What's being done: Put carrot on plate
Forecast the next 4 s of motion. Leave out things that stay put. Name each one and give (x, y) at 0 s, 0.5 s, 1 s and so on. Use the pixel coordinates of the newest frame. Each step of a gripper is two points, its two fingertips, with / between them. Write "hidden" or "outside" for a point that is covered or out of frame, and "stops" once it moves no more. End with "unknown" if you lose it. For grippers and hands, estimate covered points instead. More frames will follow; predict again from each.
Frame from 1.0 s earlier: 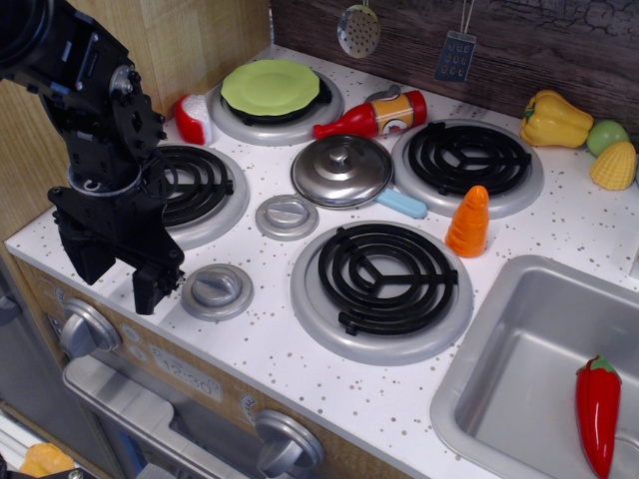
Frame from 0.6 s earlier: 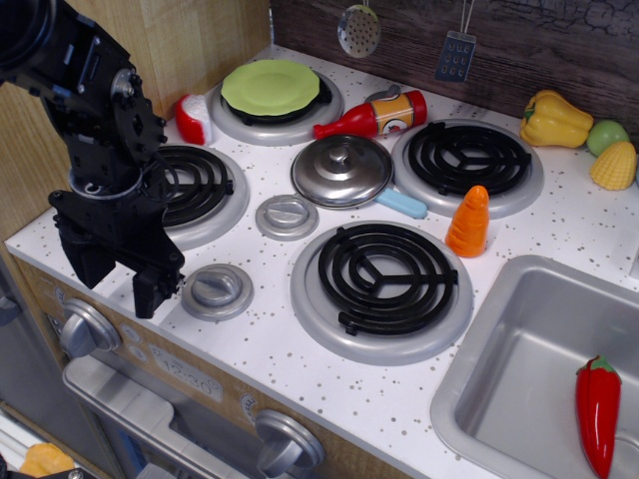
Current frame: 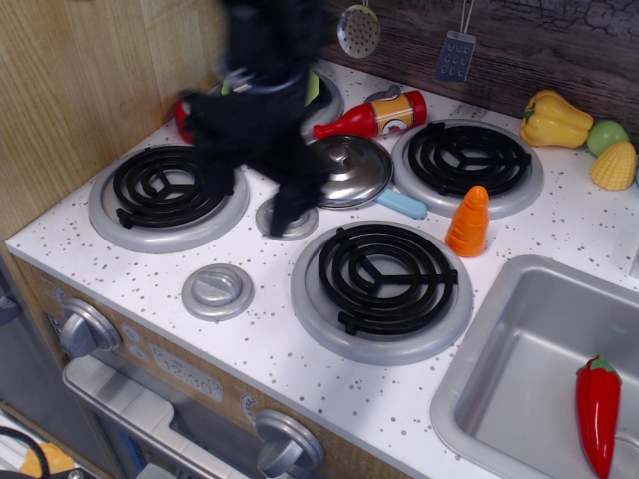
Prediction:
orange toy carrot: (469, 224) (469, 224) (469, 224) (474, 222) (478, 222) (402, 192) (298, 143) (279, 77) (249, 38)
black robot gripper: (217, 194)/(279, 233) (373, 178)/(437, 215) (454, 203)/(516, 236) (456, 208)/(512, 240) (454, 219)/(495, 242) (382, 187)/(419, 211) (279, 136)/(313, 163) (261, 73)/(292, 97) (230, 36)/(257, 55)

